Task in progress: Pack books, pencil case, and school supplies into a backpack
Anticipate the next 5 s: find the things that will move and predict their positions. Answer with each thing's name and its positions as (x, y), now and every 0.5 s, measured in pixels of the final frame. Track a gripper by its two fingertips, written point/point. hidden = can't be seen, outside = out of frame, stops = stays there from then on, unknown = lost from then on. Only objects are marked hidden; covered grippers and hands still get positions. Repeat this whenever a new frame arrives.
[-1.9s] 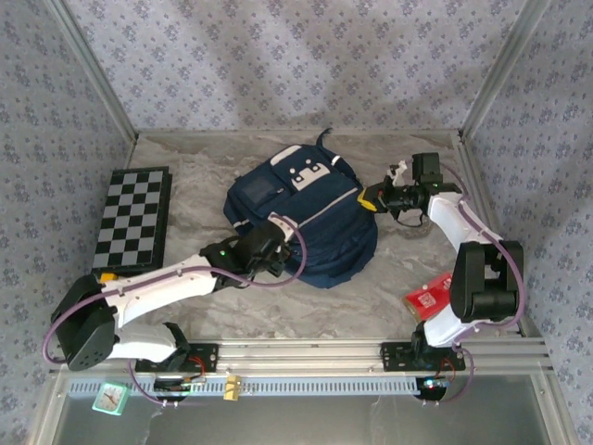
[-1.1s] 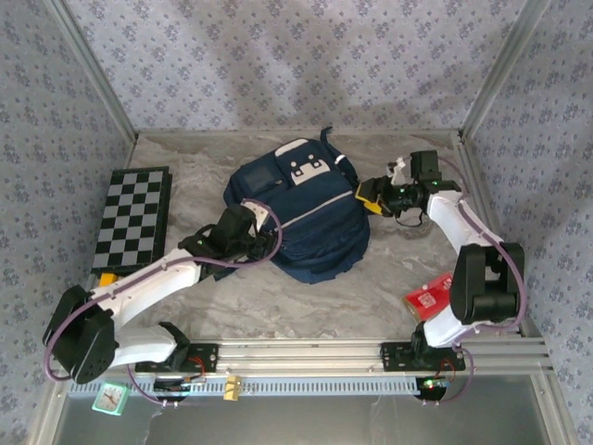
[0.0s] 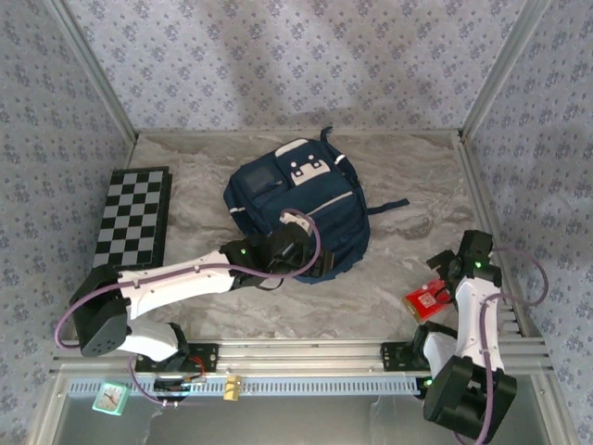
red flat packet: (432, 296) (420, 293) (393, 288) (388, 286) (388, 286) (388, 286) (386, 278) (386, 272) (389, 259) (381, 250) (372, 246)
left gripper: (333, 254)/(331, 269) (331, 252)/(328, 267) (332, 251)/(330, 266) (364, 267)/(359, 282) (380, 274)/(370, 292) (380, 273)/(368, 292) (381, 271)/(369, 290) (380, 269)/(369, 289) (355, 256)/(347, 272) (327, 244)/(318, 258) (317, 235)/(308, 249)
right gripper: (429, 263)/(445, 293) (414, 264)/(430, 293) (385, 256)/(409, 288) (394, 264)/(415, 290) (392, 274)/(410, 295) (389, 273)/(408, 295) (387, 267)/(397, 281) (391, 267)/(392, 274) (395, 257)/(392, 261) (388, 248)/(384, 253) (380, 245)/(376, 249)

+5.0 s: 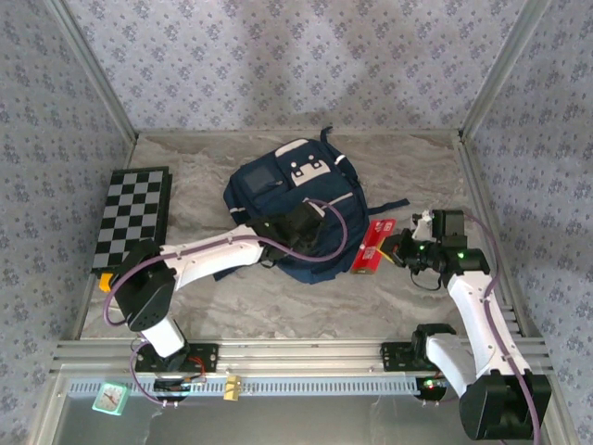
red flat packet: (372, 246) (371, 242) (353, 224) (333, 214) (319, 212) (317, 213) (314, 213) hidden hidden hidden hidden
left gripper: (317, 235)/(308, 249) (306, 226)/(302, 231) (305, 224)/(301, 228) (307, 222)/(303, 227) (308, 221)/(304, 226) (307, 220)/(303, 224) (306, 218)/(302, 223) (310, 221)/(304, 232) (279, 220)/(282, 233) (276, 214)/(281, 225) (285, 214)/(291, 224)
right gripper: (380, 245)/(376, 249) (378, 240)/(374, 245) (361, 222)/(357, 226) (340, 211)/(337, 216) (326, 211)/(323, 215) (324, 221)/(321, 226) (320, 224)/(317, 229) (352, 214)/(346, 224) (340, 228)/(335, 240) (324, 227)/(320, 239) (327, 228)/(324, 241)

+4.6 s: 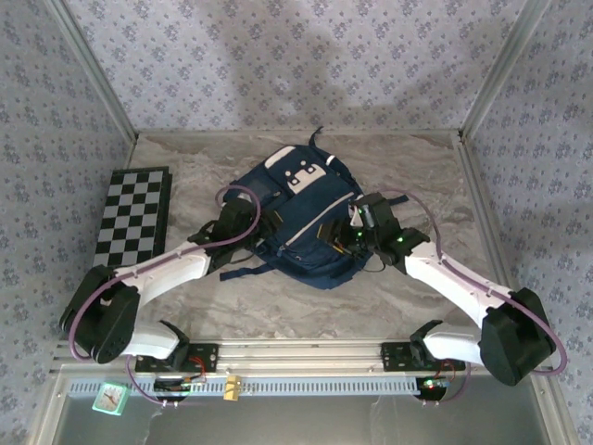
navy blue backpack: (302, 215) (308, 213) (315, 212) (320, 210) (321, 210) (322, 210) (322, 210) (319, 210) (313, 211) (309, 210) (305, 209)
left gripper: (277, 212)/(283, 223) (287, 214)/(293, 224) (298, 216)/(302, 224) (306, 217)/(310, 225) (307, 219)/(310, 226) (307, 220)/(310, 226) (307, 218)/(310, 225) (303, 216)/(307, 222) (295, 214)/(299, 221) (273, 197)/(277, 205) (262, 203)/(267, 210)
right gripper: (322, 225)/(318, 237) (328, 228)/(326, 242) (335, 231)/(334, 246) (337, 235)/(336, 250) (315, 242)/(315, 255) (302, 243)/(304, 252) (296, 242)/(298, 248) (300, 242)/(302, 248) (335, 253)/(336, 259) (297, 257)/(300, 266) (291, 258)/(295, 267)

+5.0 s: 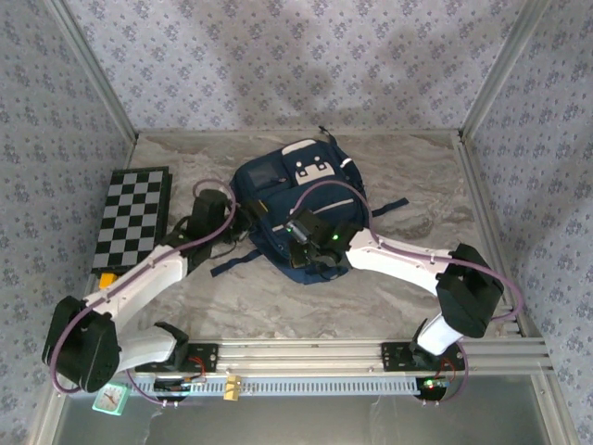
navy blue backpack: (305, 209) (304, 208) (304, 208) (301, 208) (290, 206) (288, 206) (288, 206) (288, 205) (288, 204) (291, 204) (300, 205)
left gripper: (262, 203)/(267, 210) (270, 212)/(274, 219) (277, 220)/(281, 227) (279, 226)/(284, 232) (260, 220)/(264, 226) (256, 218)/(261, 224) (257, 216)/(261, 223) (256, 214)/(261, 220) (256, 212)/(261, 218) (254, 204)/(259, 211) (249, 187)/(255, 195)
right gripper: (291, 258)/(295, 267) (294, 258)/(297, 266) (296, 258)/(299, 265) (307, 256)/(310, 261) (334, 249)/(337, 255) (305, 242)/(310, 253) (285, 237)/(291, 250) (293, 237)/(298, 247) (301, 237)/(305, 245) (303, 239)/(306, 245) (296, 243)/(299, 249)

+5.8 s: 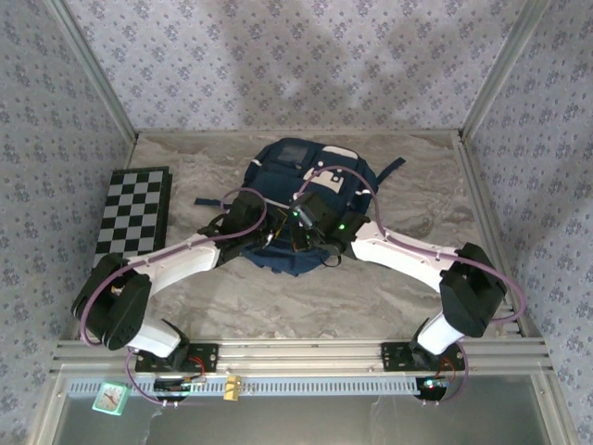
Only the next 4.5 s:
left gripper: (282, 210)/(287, 217) (277, 212)/(282, 218) (277, 210)/(281, 216) (272, 208)/(276, 214) (272, 208)/(276, 214) (271, 205)/(275, 212) (252, 198)/(257, 208) (213, 221)/(217, 237) (203, 224)/(205, 243) (205, 214)/(207, 233)
right gripper: (293, 245)/(296, 250) (301, 249)/(304, 255) (325, 234)/(328, 239) (336, 227)/(339, 233) (313, 236)/(320, 249) (324, 222)/(328, 231) (369, 212)/(368, 229) (394, 214)/(391, 232) (393, 213)/(391, 231) (387, 211)/(386, 229)

